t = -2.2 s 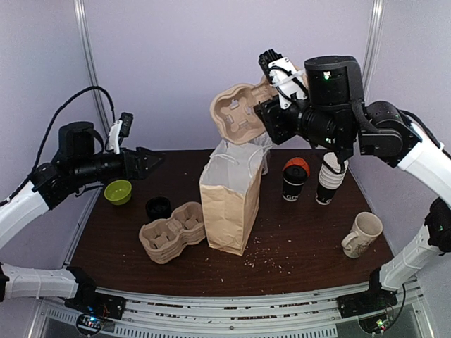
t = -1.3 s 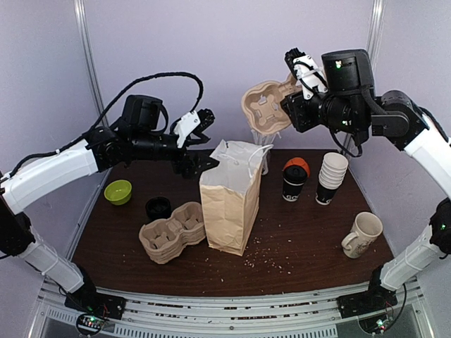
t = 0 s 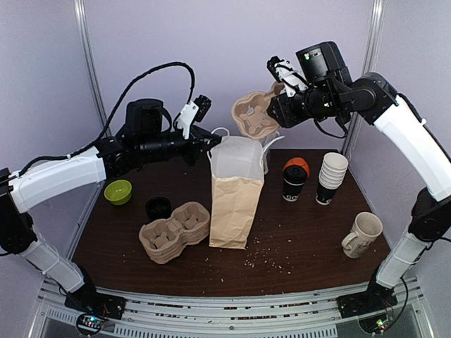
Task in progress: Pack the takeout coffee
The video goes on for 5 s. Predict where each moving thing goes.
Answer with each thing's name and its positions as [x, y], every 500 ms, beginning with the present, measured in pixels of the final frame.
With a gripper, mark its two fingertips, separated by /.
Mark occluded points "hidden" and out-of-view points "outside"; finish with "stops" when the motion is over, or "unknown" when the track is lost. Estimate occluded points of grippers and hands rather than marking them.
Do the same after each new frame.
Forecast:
brown paper bag: [237, 189] [239, 192] [240, 207] [238, 218] [237, 220] [237, 221] [235, 221] [233, 221] [233, 219] stops
single cardboard cup carrier: [268, 109] [275, 109] [280, 118] [273, 135] [259, 151] [243, 167] [236, 183] [235, 186] [233, 193] [232, 195] [236, 190]
robot's left gripper: [220, 140]/[220, 140] [228, 142]/[228, 142] [239, 153]/[239, 153] [239, 158]/[239, 159] [230, 157]/[231, 157] [227, 159]/[227, 159] [223, 159]/[224, 159] [222, 159]/[222, 160] [220, 156]/[220, 156] stops
robot's right gripper: [270, 111]/[282, 107] [272, 116]/[283, 111] [287, 117]/[298, 112] [277, 138]/[287, 132] [257, 163]/[267, 156] [242, 172]/[253, 165] [238, 190]/[249, 184] [237, 189]/[248, 184] [234, 194]/[245, 188] [233, 199]/[244, 194] [242, 191]/[253, 187]

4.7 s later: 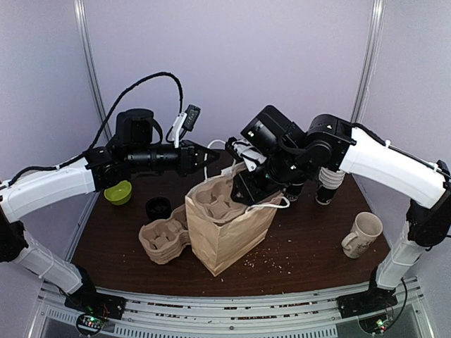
single cardboard cup carrier: [232, 195] [239, 187] [244, 183] [242, 187] [244, 193] [242, 199] [240, 206] [238, 212] [238, 216] [238, 219] [236, 222]
robot's right gripper: [234, 196]/[245, 192] [242, 190]/[253, 186] [247, 185]/[258, 182] [246, 189]/[257, 186] [251, 193]/[262, 188] [241, 199]/[252, 194] [237, 207]/[248, 203] [238, 210]/[248, 205] [240, 210]/[250, 204] [238, 217]/[247, 211] [233, 220]/[244, 214]

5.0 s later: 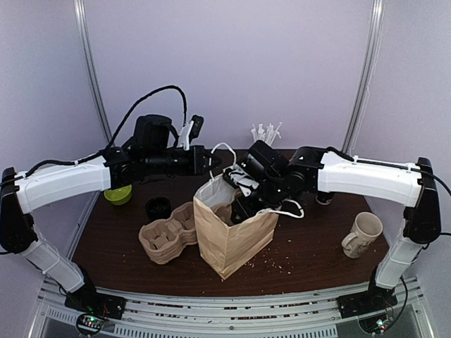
brown paper bag: [233, 223] [234, 223] [235, 222] [235, 222] [234, 222] [233, 223] [234, 223] [237, 220] [242, 214] [245, 211] [247, 209]
single cardboard cup carrier: [236, 222] [236, 224] [236, 226] [235, 228] [235, 229] [235, 231] [235, 231] [236, 231] [238, 229] [240, 227] [242, 225]
robot's left gripper: [220, 162]/[221, 162] [221, 162]/[221, 162] [221, 162]/[221, 162] [221, 163]/[221, 163] [221, 164]/[221, 164] [221, 165]/[221, 165] [220, 166]/[220, 166] [221, 164]/[221, 164] [230, 152]/[230, 152] [237, 153]/[238, 153] [246, 153]/[246, 153]
robot's right gripper: [233, 220]/[244, 214] [231, 221]/[244, 214] [230, 223]/[243, 216] [231, 226]/[247, 217] [227, 228]/[250, 215] [223, 216]/[249, 202] [227, 199]/[255, 186] [245, 163]/[275, 153] [269, 180]/[294, 173] [274, 182]/[284, 179] [283, 181]/[283, 181]

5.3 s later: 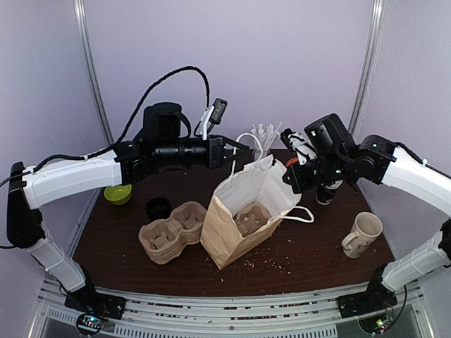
brown paper bag: [249, 208] [259, 208] [270, 207] [274, 210] [269, 204] [265, 196] [257, 197] [250, 204] [247, 206] stops
single cardboard cup carrier: [243, 224] [252, 216] [261, 209] [264, 208] [260, 207] [260, 206] [253, 210] hidden hidden hidden hidden
robot's left gripper: [248, 150]/[248, 150] [261, 156]/[261, 156] [269, 160]/[269, 160] [270, 175]/[270, 175] [270, 168]/[270, 169] [264, 157]/[264, 157] [248, 146]/[248, 146] [243, 152]/[243, 152] [240, 160]/[240, 160] [235, 156]/[236, 156] [232, 159]/[232, 159]
robot's right gripper: [285, 178]/[285, 178] [298, 164]/[298, 164] [302, 169]/[302, 169] [307, 177]/[307, 177] [295, 166]/[295, 166] [290, 157]/[290, 157] [286, 161]/[286, 160] [271, 164]/[292, 157] [292, 138]/[318, 137] [286, 158]/[312, 157] [284, 170]/[309, 168]

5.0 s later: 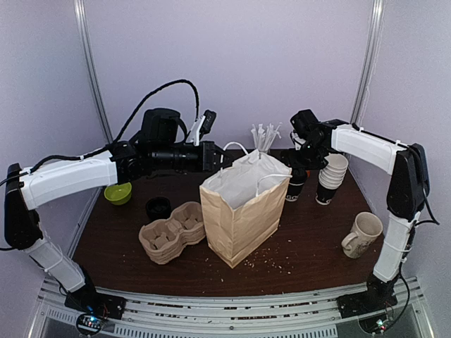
black lidded coffee cup: [294, 183] [294, 183] [294, 183] [294, 183] [294, 183] [294, 183] [294, 183] [294, 180] [300, 180] [306, 206] [307, 236]
robot's left gripper: [232, 159]/[232, 159] [232, 160]/[232, 160] [232, 160]/[232, 160] [232, 160]/[233, 160] [232, 160]/[233, 160] [232, 161]/[233, 161] [232, 161]/[233, 161] [232, 163]/[232, 163] [232, 163]/[232, 163] [227, 165]/[228, 165] [223, 170]/[223, 170]
robot's right gripper: [284, 169]/[309, 167] [284, 173]/[309, 170] [284, 174]/[309, 172] [284, 178]/[309, 175] [284, 180]/[308, 177] [283, 181]/[307, 178] [283, 179]/[306, 176] [283, 180]/[304, 177] [291, 168]/[313, 165] [293, 207]/[316, 198] [297, 237]/[319, 227]

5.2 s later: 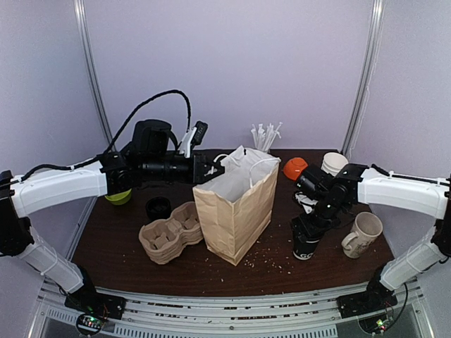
black lidded coffee cup: [307, 240] [305, 241] [306, 240] [306, 240] [305, 240] [305, 240] [305, 240] [304, 241] [300, 243] [292, 244] [292, 244]
robot's right gripper: [295, 239]/[318, 229] [290, 239]/[316, 227] [300, 220]/[321, 213] [306, 231]/[318, 226] [303, 231]/[312, 227] [295, 222]/[321, 214] [295, 237]/[322, 225] [294, 237]/[321, 226] [290, 231]/[317, 221] [288, 232]/[315, 223] [286, 239]/[311, 226]

